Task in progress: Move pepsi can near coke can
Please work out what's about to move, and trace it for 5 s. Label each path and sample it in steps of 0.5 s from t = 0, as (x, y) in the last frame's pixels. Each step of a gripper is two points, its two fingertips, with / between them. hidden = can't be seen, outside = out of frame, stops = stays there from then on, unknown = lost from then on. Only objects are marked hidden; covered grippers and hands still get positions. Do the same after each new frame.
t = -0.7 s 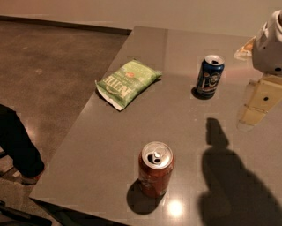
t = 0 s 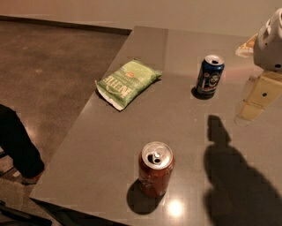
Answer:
blue pepsi can: (209, 77) (209, 77) (209, 77) (209, 77) (209, 77) (209, 77) (209, 77) (208, 77) (208, 85) (208, 94) (210, 105)
robot gripper: (241, 122)/(237, 53) (231, 110)/(237, 49) (222, 97)/(238, 45) (210, 88)/(232, 43) (201, 87)/(225, 45) (198, 85)/(217, 51) (198, 81)/(210, 57) (199, 79)/(206, 61) (199, 87)/(206, 66) (201, 97)/(206, 72) (205, 110)/(205, 82)

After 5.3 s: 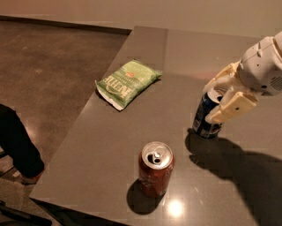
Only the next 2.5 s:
blue pepsi can: (211, 113) (209, 127) (205, 136) (200, 141) (194, 143) (190, 144)
robot gripper: (208, 120)/(204, 90) (207, 137)/(200, 105) (204, 147)/(195, 113) (199, 153)/(189, 117) (194, 156)/(183, 116) (190, 158)/(178, 116)

